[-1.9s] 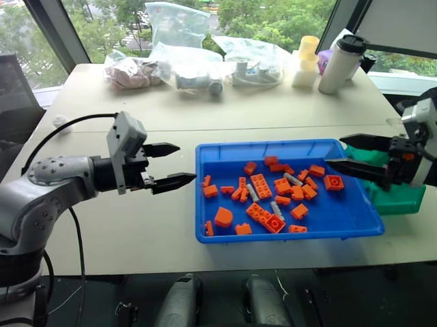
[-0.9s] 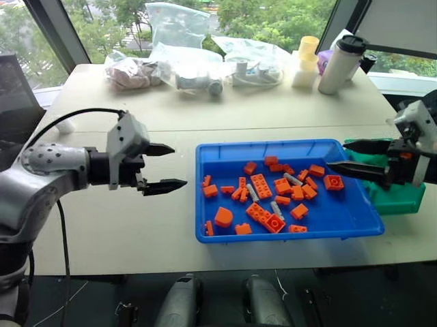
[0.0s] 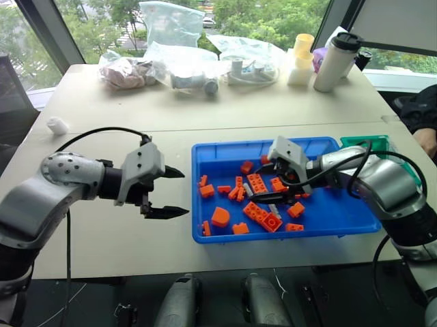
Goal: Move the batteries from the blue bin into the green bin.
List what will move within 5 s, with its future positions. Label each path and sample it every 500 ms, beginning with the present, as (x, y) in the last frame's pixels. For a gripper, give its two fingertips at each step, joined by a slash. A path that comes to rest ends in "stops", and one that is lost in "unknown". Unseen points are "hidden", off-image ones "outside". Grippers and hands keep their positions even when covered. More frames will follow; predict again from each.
grey battery: (251, 192) (251, 192) (245, 191) (267, 151) (351, 165) hidden hidden hidden hidden hidden (376, 176)
grey battery: (277, 210) (277, 210) (276, 209) (276, 208) (276, 208) (276, 208) (276, 208) (276, 208) (276, 208) (274, 208) (287, 177)
square orange brick: (254, 211) (252, 211) (262, 205) stops
small orange brick: (242, 195) (242, 195) (236, 210) stops
left gripper: (185, 176)/(189, 211) (185, 176)/(192, 210) (187, 174)/(195, 208) (203, 155)/(212, 189) (228, 142)/(236, 175) (230, 145)/(237, 179) (225, 152)/(232, 186) (220, 159)/(227, 194) (219, 161)/(226, 196) (220, 161)/(227, 196) (223, 158)/(230, 192)
right gripper: (254, 171)/(247, 198) (247, 181)/(241, 207) (247, 186)/(244, 196) (270, 150)/(267, 156) (365, 145)/(360, 150) (366, 155)/(361, 166) (327, 169)/(325, 190) (288, 183)/(289, 214) (273, 192)/(278, 221) (271, 195)/(276, 220) (288, 167)/(284, 188)

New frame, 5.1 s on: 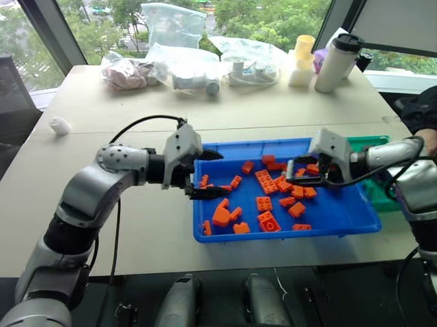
grey battery: (290, 170) (323, 161) (348, 170) (373, 178) hidden hidden hidden hidden hidden hidden hidden
grey battery: (291, 178) (291, 178) (291, 178) (291, 178) (291, 178) (291, 177) (291, 175) (291, 175) (290, 176) (292, 172) (295, 163)
long orange eight-stud brick: (266, 182) (266, 182) (266, 182) (266, 182) (266, 182) (262, 183) (257, 184) stops
left gripper: (223, 157)/(231, 191) (229, 149)/(237, 184) (228, 148)/(236, 182) (227, 146)/(235, 180) (224, 152)/(232, 187) (222, 155)/(231, 189) (222, 155)/(230, 189) (222, 157)/(229, 191) (222, 158)/(228, 192) (224, 158)/(231, 192) (228, 158)/(235, 192)
right gripper: (292, 159)/(286, 180) (312, 144)/(300, 163) (318, 143)/(302, 162) (324, 142)/(304, 161) (290, 166)/(279, 189) (285, 175)/(276, 196) (283, 179)/(276, 196) (289, 174)/(279, 192) (294, 169)/(282, 188) (297, 165)/(285, 181) (295, 159)/(290, 166)

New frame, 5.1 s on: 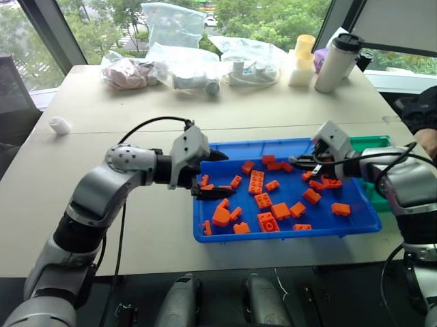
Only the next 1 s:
grey battery: (296, 161) (346, 145) (374, 174)
left gripper: (229, 157)/(236, 191) (246, 141)/(255, 176) (254, 131)/(263, 167)
right gripper: (295, 158)/(291, 163) (346, 142)/(340, 146) (389, 142)/(369, 155)

